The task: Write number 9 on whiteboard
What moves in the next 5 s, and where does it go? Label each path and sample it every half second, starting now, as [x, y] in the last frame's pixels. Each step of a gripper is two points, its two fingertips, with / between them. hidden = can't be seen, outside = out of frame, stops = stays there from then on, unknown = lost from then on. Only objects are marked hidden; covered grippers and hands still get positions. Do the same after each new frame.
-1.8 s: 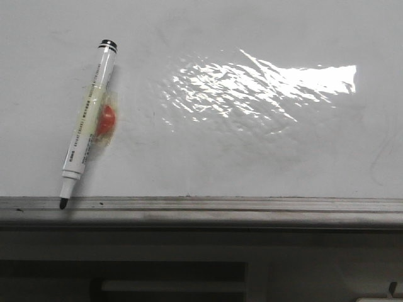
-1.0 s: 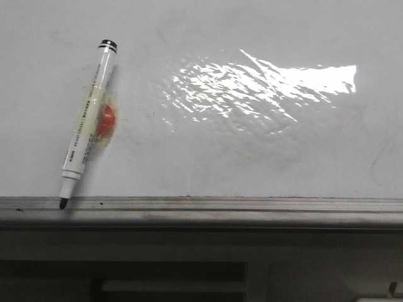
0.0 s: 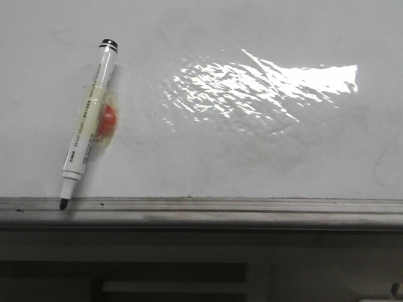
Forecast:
white marker with taped red magnet: [89, 120] [89, 120] [89, 120] [89, 120] [89, 120] [89, 120] [90, 120] [108, 114] [152, 95] [163, 105] [170, 99]
left gripper: outside outside outside outside outside outside [102, 168]/[24, 182] [99, 161]/[58, 174] [110, 139]/[133, 168] [120, 141]/[141, 178] [118, 125]/[137, 163]
right gripper: outside outside outside outside outside outside outside outside outside [184, 69]/[240, 69] [182, 58]/[226, 61]

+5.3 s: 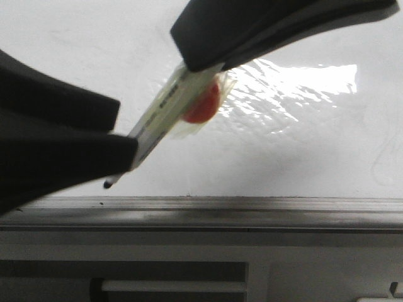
white marker with taped red magnet: [174, 96] [267, 0] [220, 3] [227, 8] [233, 26] [224, 65] [180, 73] [134, 84] [122, 77] [96, 86] [85, 110]
left gripper: [117, 115]/[135, 154] [18, 0]/[19, 3] [18, 0]/[19, 6] [18, 0]/[19, 7] [18, 0]/[19, 8] [27, 17]/[36, 33] [72, 66]/[96, 97] [116, 98]/[144, 126] [108, 91]/[132, 102] [95, 98]/[94, 92] [96, 123]/[58, 97]
right gripper: [181, 52]/[217, 57] outside outside outside outside [223, 31]/[251, 39] [182, 28]/[217, 40] [134, 31]/[185, 50] [120, 26]/[192, 56] stops

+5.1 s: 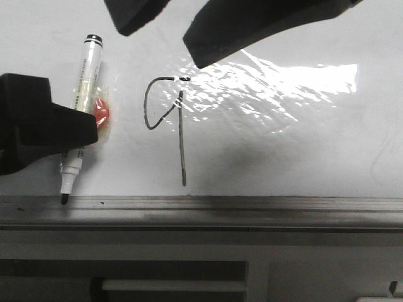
left gripper: [96, 128]/[50, 98] [100, 117]/[53, 84] [104, 105]/[55, 70] outside outside outside outside outside outside outside outside
right gripper: [121, 24]/[191, 54] [122, 25]/[191, 54] [122, 25]/[191, 54] [240, 6]/[274, 16] outside outside outside outside outside outside outside

